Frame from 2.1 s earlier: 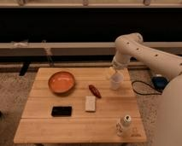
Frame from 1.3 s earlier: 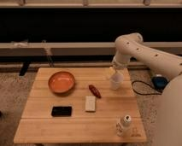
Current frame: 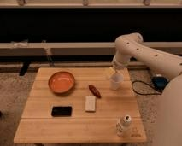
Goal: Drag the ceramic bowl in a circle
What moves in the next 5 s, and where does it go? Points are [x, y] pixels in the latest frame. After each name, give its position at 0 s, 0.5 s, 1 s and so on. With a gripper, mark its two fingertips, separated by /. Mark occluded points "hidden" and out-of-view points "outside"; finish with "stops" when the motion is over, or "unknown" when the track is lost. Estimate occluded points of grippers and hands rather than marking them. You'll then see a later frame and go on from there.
orange ceramic bowl: [62, 82] [62, 82] [62, 82] [62, 82] [62, 82] [62, 82] [63, 82] [66, 81] [72, 76] [71, 78] [64, 86]
robot's right gripper: [107, 79]/[120, 70] [107, 79]/[120, 70] [98, 81]/[109, 69] [76, 86]/[85, 72] [60, 98]/[66, 82] [55, 106]/[58, 90] [54, 101]/[58, 87] [63, 95]/[64, 91] [70, 85]/[70, 84] [65, 84]/[65, 83] [55, 96]/[55, 95]

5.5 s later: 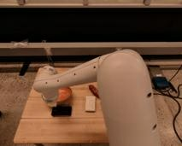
orange ceramic bowl: [57, 94] [64, 85] [69, 78] [65, 79] [54, 88] [50, 96] [63, 93] [75, 84] [72, 83] [62, 88] [59, 92]
robot's right gripper: [52, 106]/[52, 105] [60, 99]/[60, 98] [64, 85]/[65, 85] [61, 85]/[61, 85] [49, 98]/[49, 97] [46, 108]/[46, 107] [58, 103]/[58, 102] [73, 89]/[73, 88] [71, 85]/[71, 84] [61, 92]/[61, 91] [55, 110]/[55, 101]

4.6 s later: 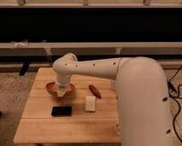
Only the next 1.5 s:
orange ceramic bowl: [60, 89] [59, 93] [57, 97] [56, 99]
robot's right gripper: [58, 96]/[58, 94] [56, 112]/[55, 101] [55, 115]/[52, 96] [53, 113]/[50, 94]

